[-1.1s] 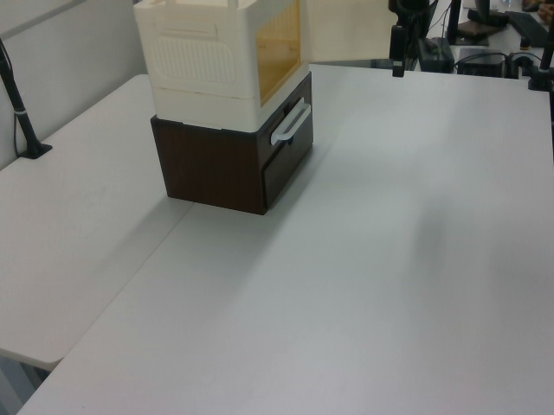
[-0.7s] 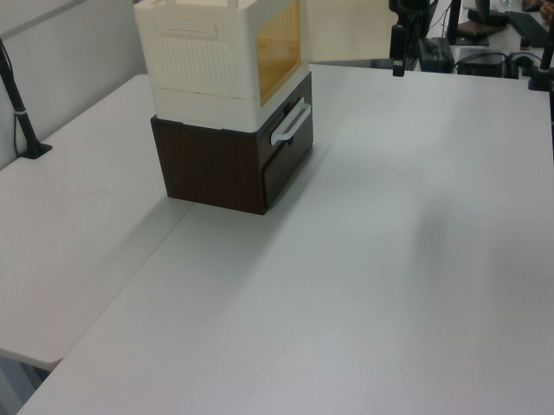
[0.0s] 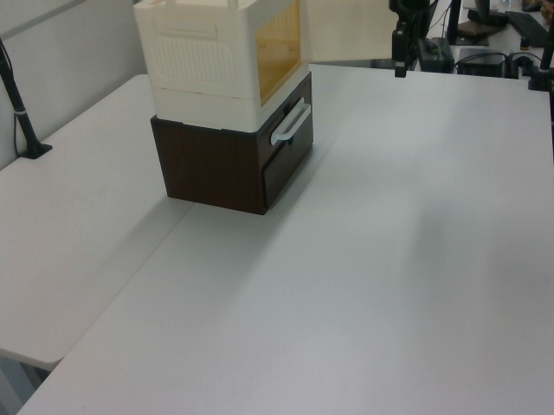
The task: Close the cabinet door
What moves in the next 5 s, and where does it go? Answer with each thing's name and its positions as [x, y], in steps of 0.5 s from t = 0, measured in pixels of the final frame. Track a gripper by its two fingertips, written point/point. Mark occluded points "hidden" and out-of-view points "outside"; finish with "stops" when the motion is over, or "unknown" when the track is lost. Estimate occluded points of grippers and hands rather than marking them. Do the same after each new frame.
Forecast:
cream cabinet door: [360, 23] [360, 23] [360, 23] [360, 23] [360, 23] [360, 23] [355, 30] [332, 44] [294, 49] [281, 49] [279, 49]
gripper: [408, 63]/[401, 75] [405, 70]/[405, 70] [405, 44]/[405, 44] outside outside outside outside [359, 6]/[358, 7] [308, 29]/[308, 29] [301, 25]/[301, 25] [321, 44]/[321, 44]

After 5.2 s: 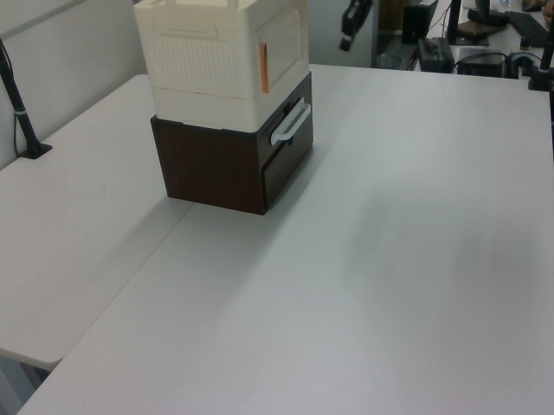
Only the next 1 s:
gripper: [345, 48]/[344, 48] [390, 62]/[390, 63] [402, 58]/[397, 68]

